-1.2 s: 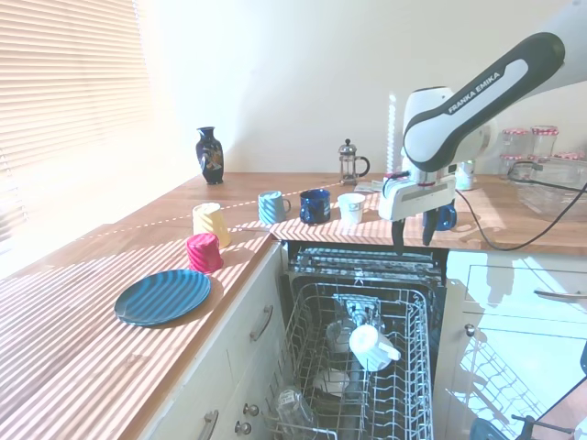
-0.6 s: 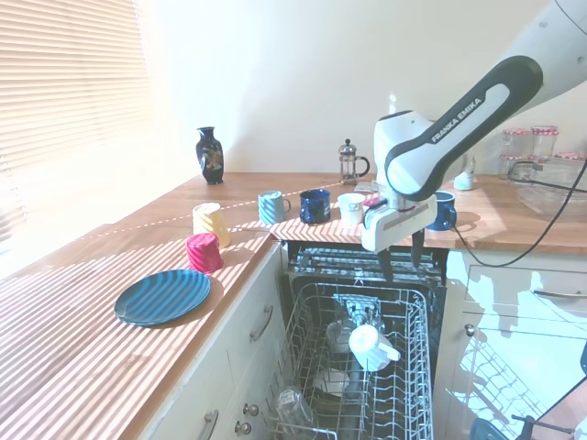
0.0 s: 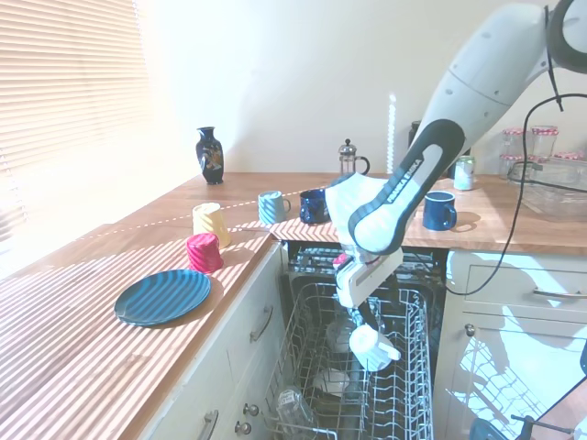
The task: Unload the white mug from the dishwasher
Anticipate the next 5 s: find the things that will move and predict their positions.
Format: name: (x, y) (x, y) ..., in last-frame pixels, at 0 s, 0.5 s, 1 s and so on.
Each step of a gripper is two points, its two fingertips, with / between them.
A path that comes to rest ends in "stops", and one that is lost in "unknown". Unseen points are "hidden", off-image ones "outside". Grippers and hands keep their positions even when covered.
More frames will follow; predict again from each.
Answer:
white mug: (372, 348) (372, 348) (372, 348) (372, 348) (372, 348) (370, 347) (367, 346) (359, 336) (349, 319) (338, 302) (345, 258)
robot gripper: (375, 329)/(396, 308) (379, 343)/(395, 321) (382, 357)/(393, 334) (384, 363)/(393, 341) (385, 366)/(393, 344) (386, 365)/(391, 346) (386, 361)/(389, 349) (379, 348)/(382, 341) (368, 329)/(372, 322) (358, 310)/(362, 304) (363, 269)/(369, 263)

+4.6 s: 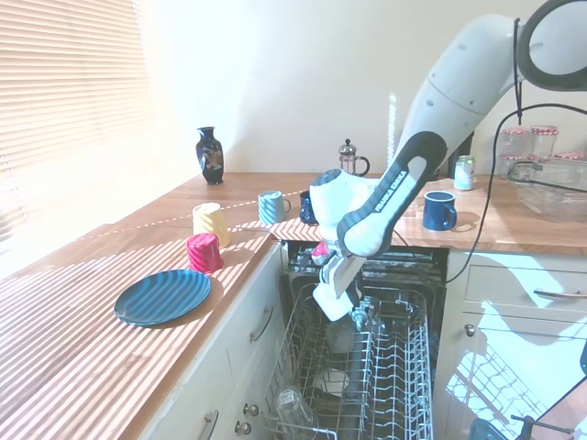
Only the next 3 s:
white mug: (336, 299) (347, 247) (363, 214) (382, 210) stops
robot gripper: (356, 306)/(360, 300) (365, 259)/(371, 254) (379, 228)/(386, 224) (397, 225)/(404, 221) (398, 232)/(406, 228) (400, 232)/(407, 228) (400, 231)/(409, 225)

